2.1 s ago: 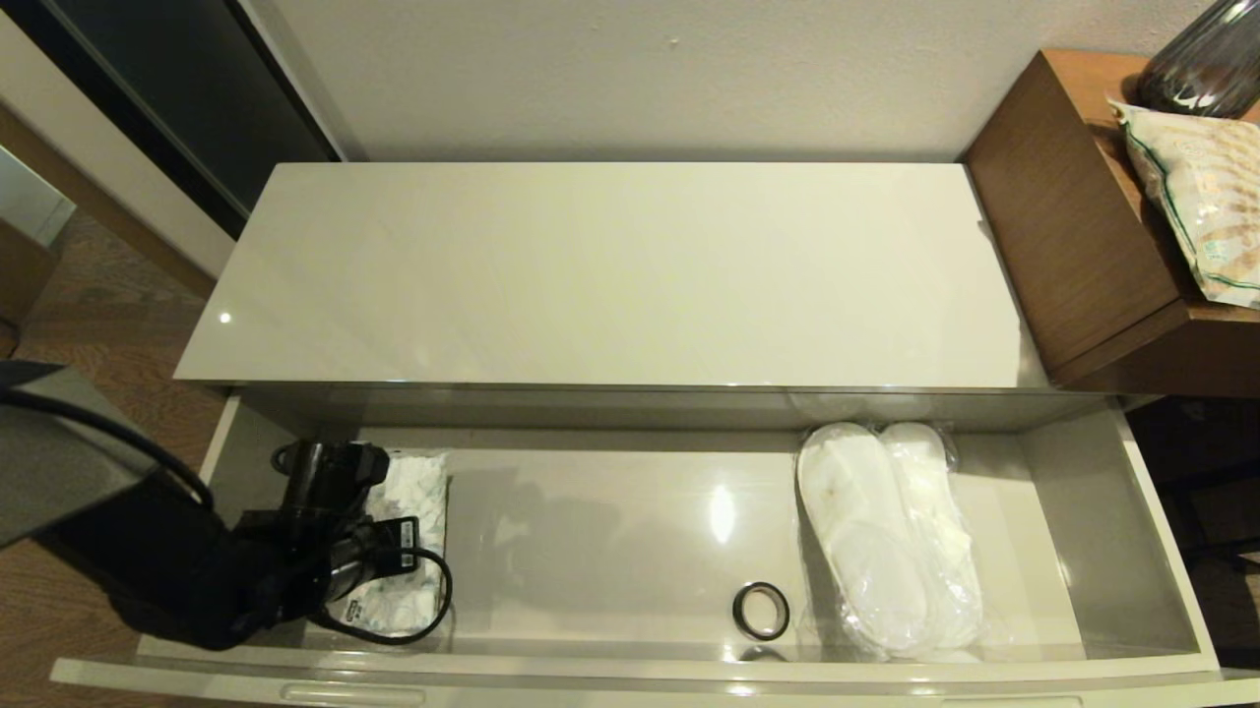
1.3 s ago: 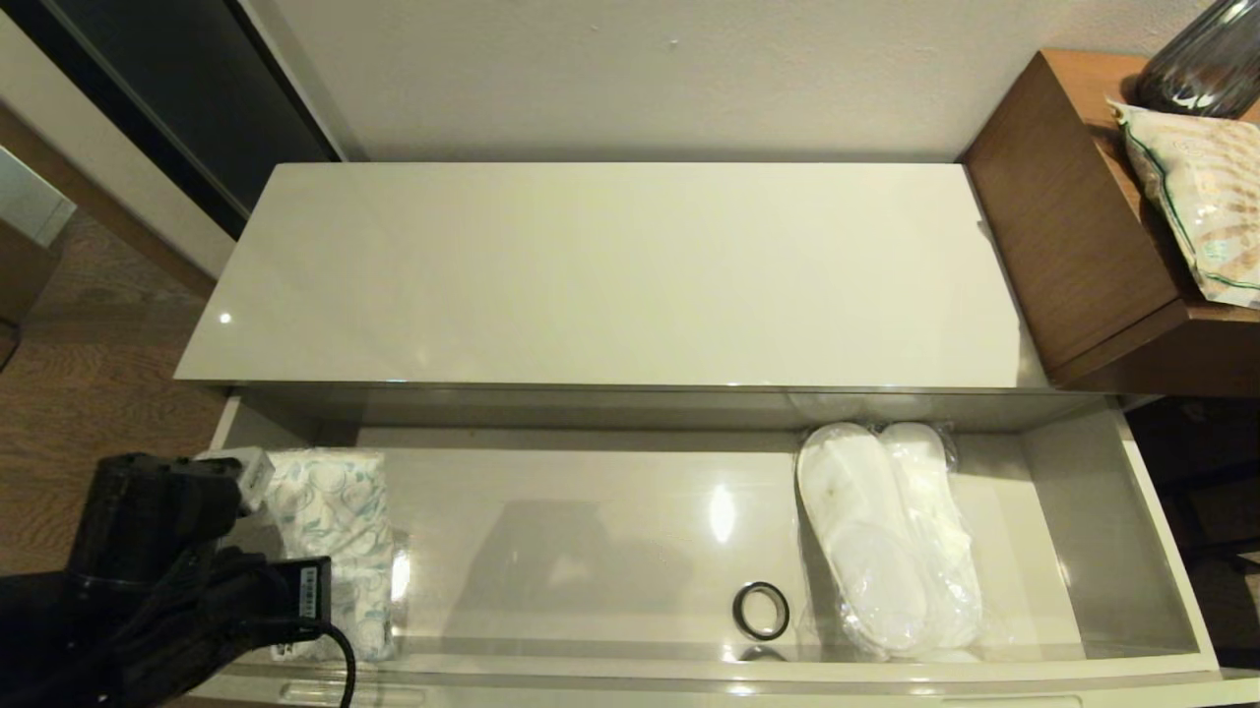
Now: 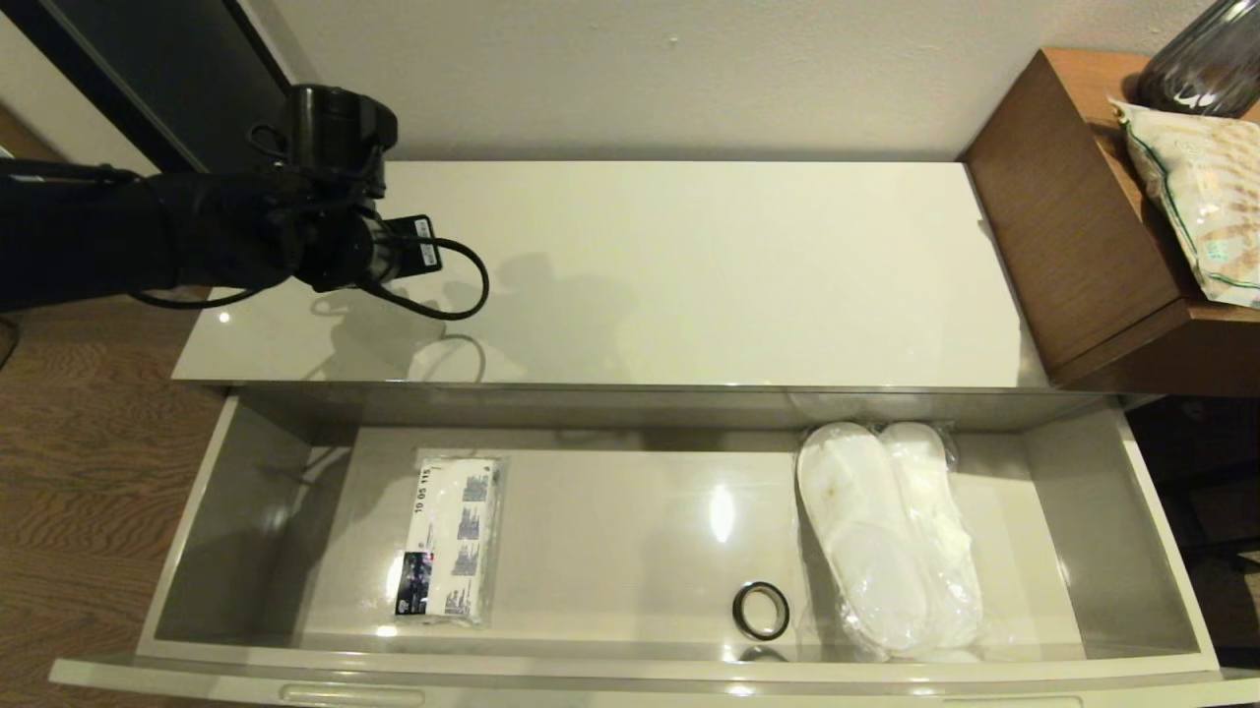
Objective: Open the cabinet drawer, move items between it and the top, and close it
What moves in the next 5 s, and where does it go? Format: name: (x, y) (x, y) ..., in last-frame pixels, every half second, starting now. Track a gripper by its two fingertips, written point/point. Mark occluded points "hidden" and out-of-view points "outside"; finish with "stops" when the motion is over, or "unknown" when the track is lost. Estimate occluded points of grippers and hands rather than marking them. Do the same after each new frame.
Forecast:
robot's left gripper: (389, 228)/(393, 228) (356, 324)/(360, 323) (336, 490)/(341, 490) (386, 492)/(390, 491) (388, 480)/(440, 467) (384, 496)/(460, 477) (386, 501)/(471, 485) (395, 500)/(480, 485) (396, 503)/(480, 487) (394, 505)/(475, 489) (413, 499)/(459, 490)

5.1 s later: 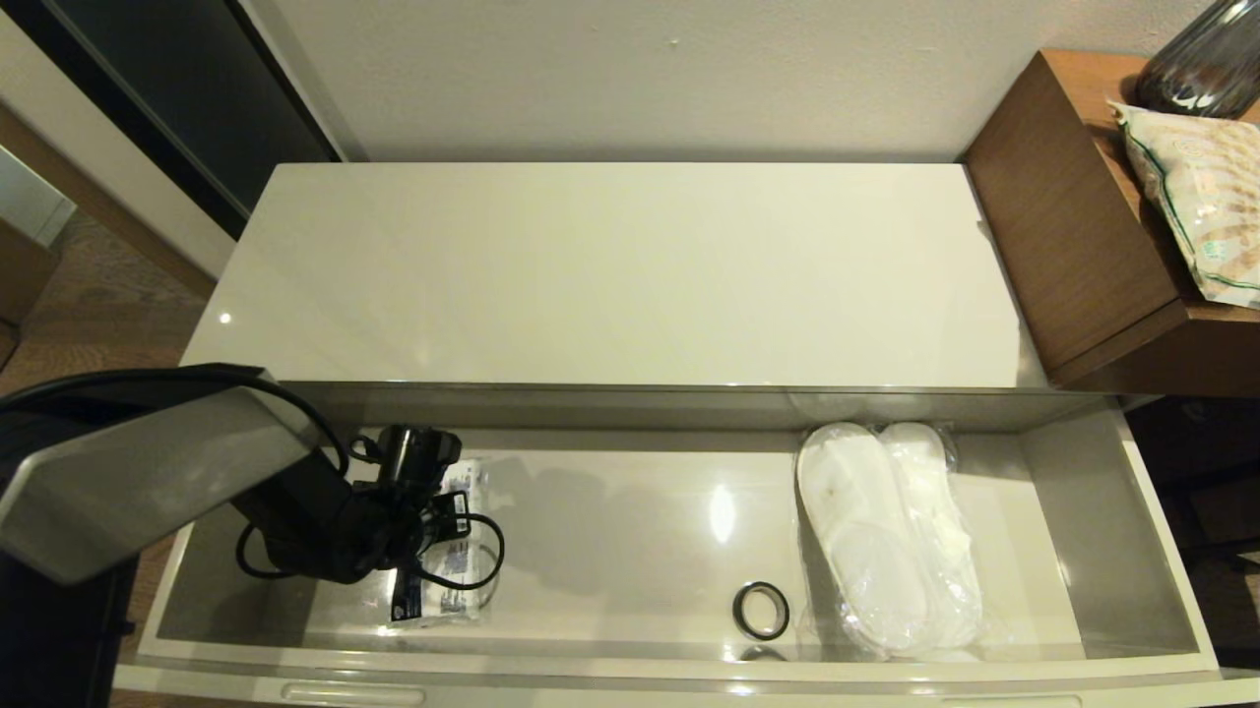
robot's left gripper: (415, 498)/(456, 489) (432, 489)/(436, 488) (432, 487)/(436, 486) (433, 487)/(437, 486) (410, 490)/(462, 481) (401, 495)/(472, 482) (400, 501)/(477, 486) (404, 506)/(482, 492) (409, 510)/(486, 496) (426, 507)/(469, 500) (428, 502)/(467, 495)

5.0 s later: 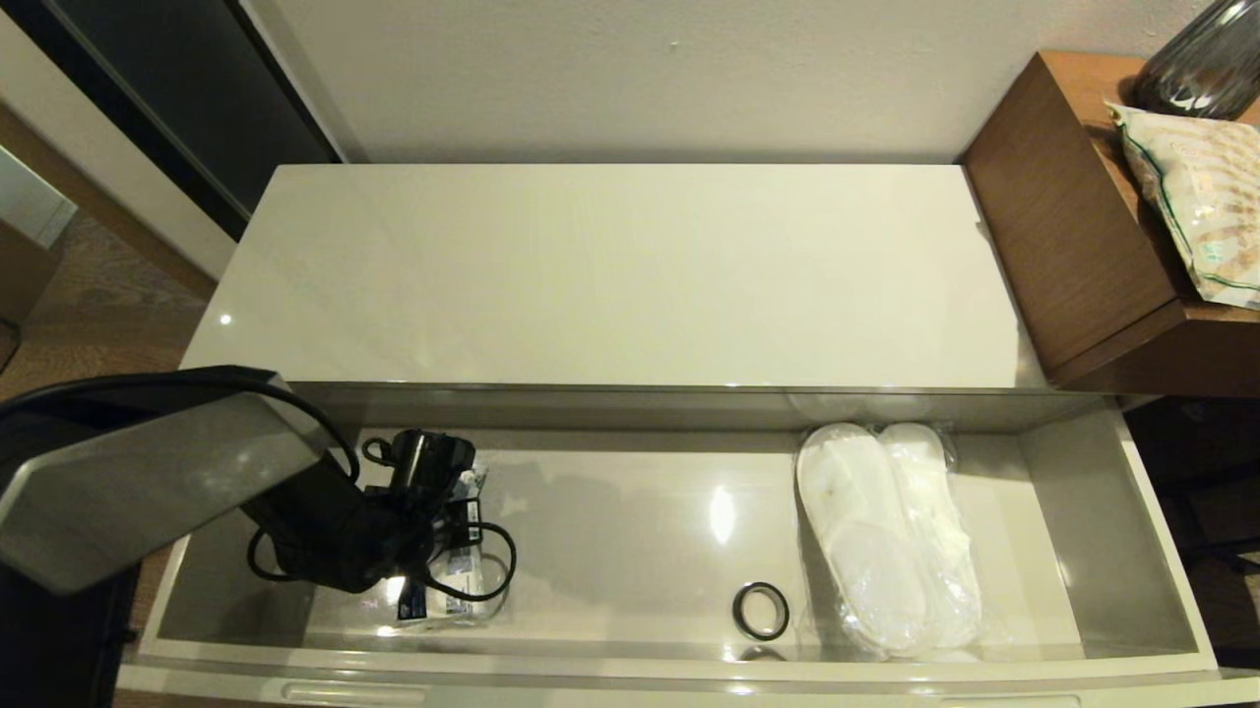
white tissue pack: (441, 545) (437, 545) (387, 513) (359, 407) (371, 326) (403, 311) (435, 295) stops
robot's left gripper: (428, 502)/(467, 495) (426, 501)/(466, 495) (385, 486)/(433, 479) (310, 368)/(370, 358) (364, 238)/(415, 228) (409, 253)/(473, 244) (381, 218)/(468, 204) (340, 284)/(421, 275) (234, 502)/(240, 501) (207, 674)/(213, 673) outside

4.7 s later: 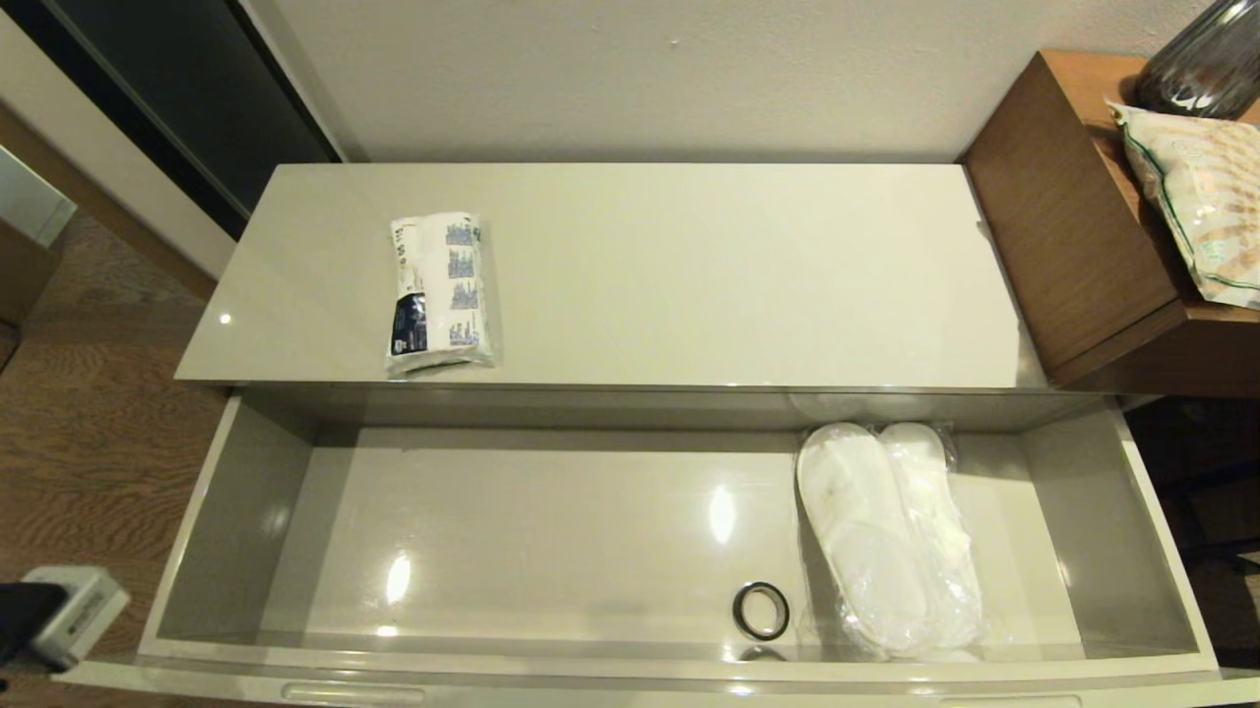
glossy cabinet drawer: (673, 551) (673, 551) (673, 551) (679, 466) (679, 436) stops
robot's left gripper: outside outside (384, 702)/(388, 701) (398, 516)/(401, 514) (380, 458)/(384, 456) (203, 577)/(209, 575) outside outside outside outside outside

